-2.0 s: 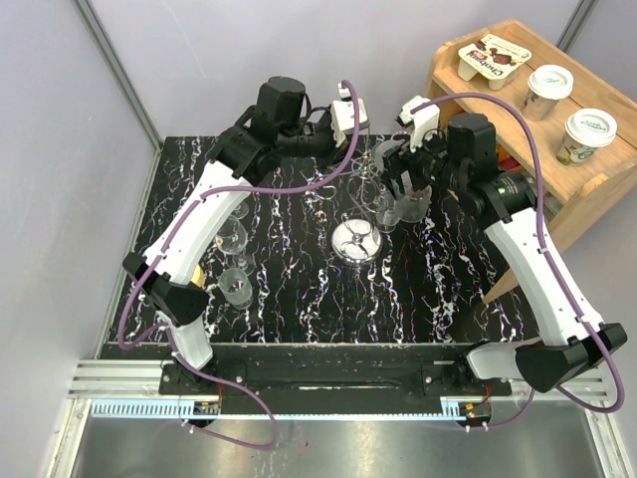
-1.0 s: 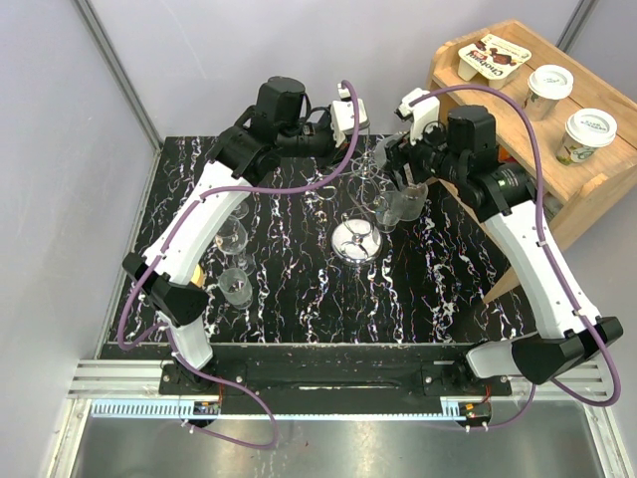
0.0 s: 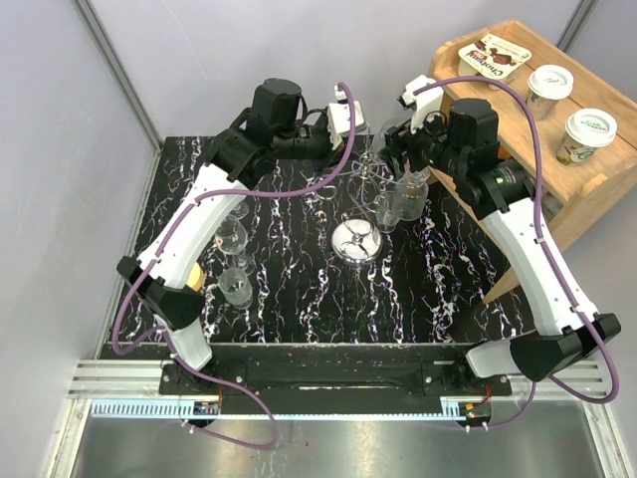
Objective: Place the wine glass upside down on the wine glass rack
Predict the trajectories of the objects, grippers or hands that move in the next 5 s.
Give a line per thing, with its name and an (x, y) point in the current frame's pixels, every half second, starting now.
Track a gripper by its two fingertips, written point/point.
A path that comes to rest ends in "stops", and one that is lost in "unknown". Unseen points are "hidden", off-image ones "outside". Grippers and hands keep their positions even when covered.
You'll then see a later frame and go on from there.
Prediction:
ribbed clear wine glass: (377, 140) (377, 136) (380, 130) (384, 123) (380, 124) (368, 137) (364, 142) stops
robot's left gripper: (360, 156)/(360, 156) (358, 156)/(358, 156) (358, 158)/(358, 158) (358, 158)/(358, 158) (346, 138)/(350, 152) (344, 146)/(345, 174) (345, 140)/(346, 169) (346, 141)/(347, 170) (347, 140)/(348, 169) (355, 148)/(355, 173) (358, 157)/(359, 160)
robot's right gripper: (382, 152)/(407, 134) (378, 147)/(403, 132) (380, 138)/(406, 122) (384, 130)/(411, 114) (377, 131)/(402, 114) (366, 147)/(385, 128) (362, 154)/(379, 135) stops

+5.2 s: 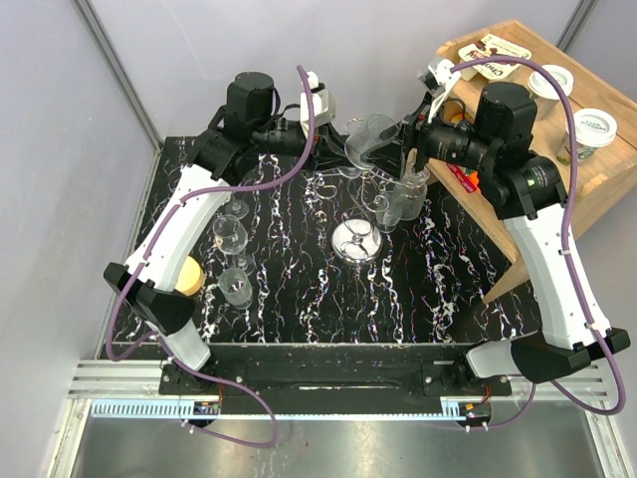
ribbed clear wine glass: (366, 143) (366, 143) (366, 142) (362, 139) (361, 139) (360, 138) (359, 137) (359, 144) (357, 151) (357, 158) (359, 158)
robot's left gripper: (358, 158)/(359, 162) (357, 147)/(359, 165) (349, 135)/(354, 164) (337, 133)/(340, 169) (350, 139)/(349, 175) (354, 144)/(353, 176) (354, 149)/(354, 170) (353, 150)/(353, 172) (347, 150)/(350, 168) stops
robot's right gripper: (362, 154)/(379, 135) (361, 153)/(379, 134) (362, 152)/(380, 133) (360, 147)/(377, 130) (358, 144)/(374, 127) (359, 143)/(375, 125) (358, 144)/(375, 126) (361, 150)/(379, 131) (362, 170)/(380, 152) (365, 175)/(383, 157) (372, 182)/(393, 160)

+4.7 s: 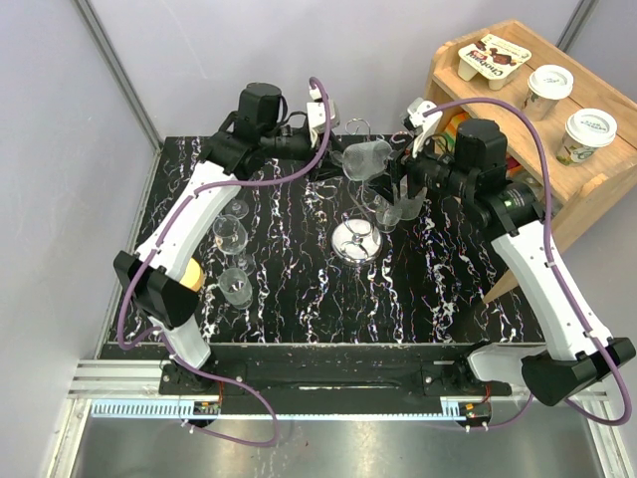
ribbed clear wine glass: (358, 160) (360, 155) (363, 165) (367, 173) (369, 169) (369, 164) stops
robot's left gripper: (347, 153)/(350, 171) (346, 144)/(350, 164) (346, 149)/(350, 170) (348, 149)/(350, 171) (343, 135)/(341, 158) (348, 130)/(344, 152) (349, 129)/(345, 151) (347, 132)/(343, 155) (350, 124)/(346, 147) stops
robot's right gripper: (368, 180)/(386, 162) (378, 173)/(404, 146) (385, 164)/(412, 136) (379, 160)/(405, 134) (371, 162)/(395, 136) (357, 171)/(375, 149) (359, 176)/(374, 156) (356, 179)/(369, 160) (356, 183)/(370, 164) stops

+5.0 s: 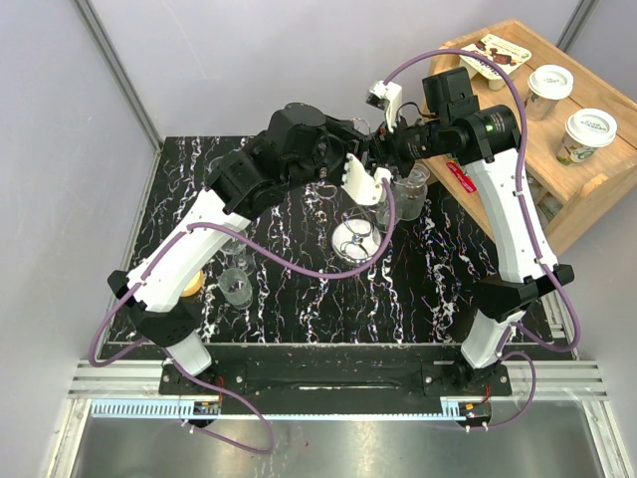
ribbed clear wine glass: (369, 161) (369, 160) (370, 159) (368, 159) (366, 153) (364, 146) (363, 142) (363, 142) (364, 149) (366, 156) (366, 161)
robot's left gripper: (351, 126)/(347, 149) (350, 114)/(346, 145) (345, 97)/(344, 138) (310, 87)/(319, 135) (311, 99)/(323, 146) (324, 112)/(329, 160) (339, 120)/(342, 165) (341, 124)/(343, 153) (341, 129)/(341, 157) (344, 130)/(341, 157) (344, 131)/(336, 155)
robot's right gripper: (357, 185)/(369, 167) (357, 184)/(370, 165) (358, 179)/(372, 161) (368, 181)/(385, 162) (369, 172)/(388, 153) (365, 161)/(382, 142) (361, 164)/(377, 146) (358, 164)/(374, 146) (357, 172)/(372, 154) (358, 178)/(372, 161) (351, 186)/(366, 169)

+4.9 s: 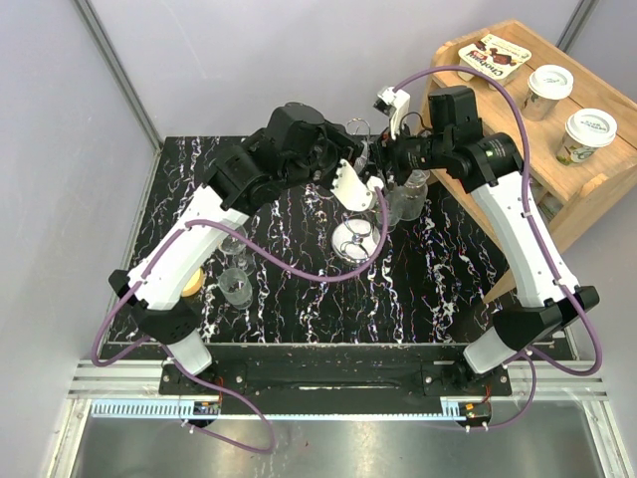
ribbed clear wine glass: (366, 161) (362, 155) (361, 152) (361, 148) (358, 145) (358, 141) (358, 137) (358, 133) stops
robot's left gripper: (344, 131)/(336, 155) (352, 137)/(351, 141) (351, 139)/(351, 139) (351, 132)/(351, 132) (348, 128)/(348, 128) (348, 130)/(348, 130) (347, 124)/(347, 124) (345, 119)/(345, 119) (345, 116)/(345, 116) (347, 117)/(347, 117) (350, 120)/(350, 120)
robot's right gripper: (352, 186)/(366, 169) (345, 191)/(361, 172) (345, 187)/(362, 168) (351, 178)/(371, 157) (351, 174)/(372, 151) (348, 167)/(370, 144) (345, 170)/(367, 148) (342, 168)/(361, 148) (341, 167)/(357, 149) (341, 169)/(357, 150) (343, 177)/(363, 156)

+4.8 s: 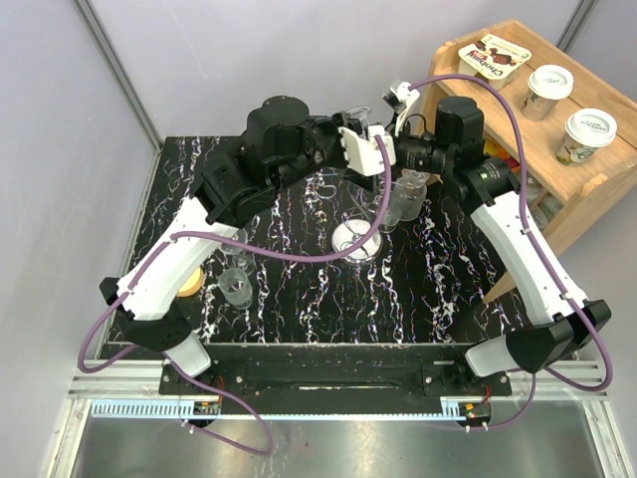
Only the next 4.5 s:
ribbed clear wine glass: (359, 130) (356, 132) (350, 151) (343, 172) (340, 192) (346, 197) (351, 202) (346, 198) (345, 192) (339, 186)
robot's left gripper: (350, 118)/(350, 118) (343, 120)/(343, 120) (329, 132)/(329, 132) (334, 165)/(334, 165) (328, 188)/(328, 188) (336, 198)/(336, 198) (340, 197)/(340, 197) (332, 191)/(332, 191) (335, 187)/(335, 187) (331, 180)/(331, 180)
robot's right gripper: (341, 173)/(360, 152) (353, 183)/(375, 161) (363, 187)/(388, 164) (380, 175)/(409, 156) (387, 165)/(418, 148) (388, 163)/(419, 146) (389, 164)/(419, 148) (388, 168)/(417, 152) (387, 172)/(415, 157) (388, 173)/(416, 157)

